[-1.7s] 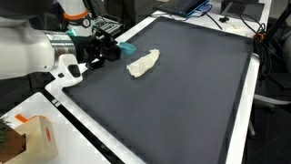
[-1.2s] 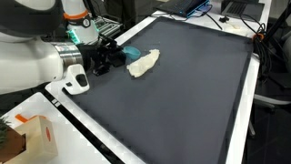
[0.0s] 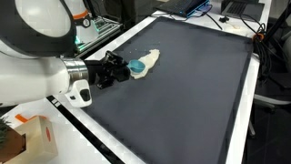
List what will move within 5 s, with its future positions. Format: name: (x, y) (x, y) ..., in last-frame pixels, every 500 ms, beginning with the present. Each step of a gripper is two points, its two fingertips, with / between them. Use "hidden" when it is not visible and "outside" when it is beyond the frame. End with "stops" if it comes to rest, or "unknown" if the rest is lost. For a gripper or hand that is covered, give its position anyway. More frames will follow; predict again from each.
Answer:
teal measuring scoop: (135, 67) (135, 67) (135, 67) (135, 67) (136, 67) (136, 66) (135, 63) (135, 59) (138, 49) (134, 44) (128, 42)
gripper: (121, 74)/(125, 64) (121, 74)/(126, 64) (122, 74)/(126, 64) (122, 75)/(126, 67) (122, 75)/(127, 66) (123, 74)/(127, 66) (123, 73)/(128, 65) (121, 64)/(126, 55) (122, 49)/(130, 40) (120, 39)/(131, 32) (111, 32)/(124, 28)

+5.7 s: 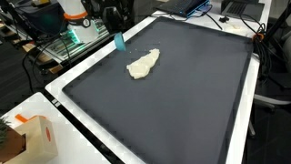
teal measuring scoop: (120, 41) (118, 42) (117, 44) (114, 49) (113, 54) (108, 55) (102, 55) (102, 56) (104, 56) (107, 57) (112, 57)
gripper: (107, 28)/(121, 26) (109, 28)/(123, 26) (111, 28)/(124, 31) (112, 32)/(124, 39) (115, 38)/(125, 46) (113, 39)/(121, 49) (110, 40)/(118, 51) (111, 40)/(119, 52) (113, 40)/(121, 52) (116, 41)/(124, 52) (121, 40)/(128, 51)

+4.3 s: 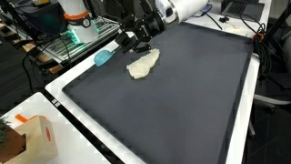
teal measuring scoop: (105, 56) (110, 57) (116, 57) (124, 58) (133, 57) (141, 56) (146, 54) (149, 50) (150, 45) (152, 42) (161, 36)
gripper: (115, 41)/(122, 52) (120, 40)/(127, 51) (125, 39)/(132, 50) (131, 40)/(138, 49) (137, 38)/(143, 46) (143, 37)/(149, 42) (144, 37)/(151, 39) (144, 35)/(151, 34) (143, 32)/(150, 28) (142, 31)/(149, 28) (154, 30)/(158, 24)

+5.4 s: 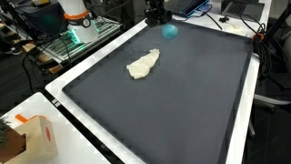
teal measuring scoop: (169, 30) (167, 30) (166, 31) (165, 33) (162, 39) (159, 44) (155, 49) (152, 53) (149, 53) (147, 52) (144, 47)
gripper: (161, 26)/(163, 17) (157, 27)/(159, 16) (155, 30)/(157, 19) (153, 36)/(155, 24) (150, 42)/(152, 31) (146, 48)/(149, 36) (141, 51)/(145, 40) (136, 57)/(141, 46) (134, 54)/(141, 44) (134, 46)/(142, 37) (132, 39)/(141, 32)

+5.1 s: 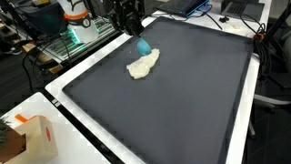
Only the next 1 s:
teal measuring scoop: (143, 46) (140, 38) (140, 34)
gripper: (131, 37)/(140, 30) (129, 26)/(138, 21) (129, 22)/(138, 17)

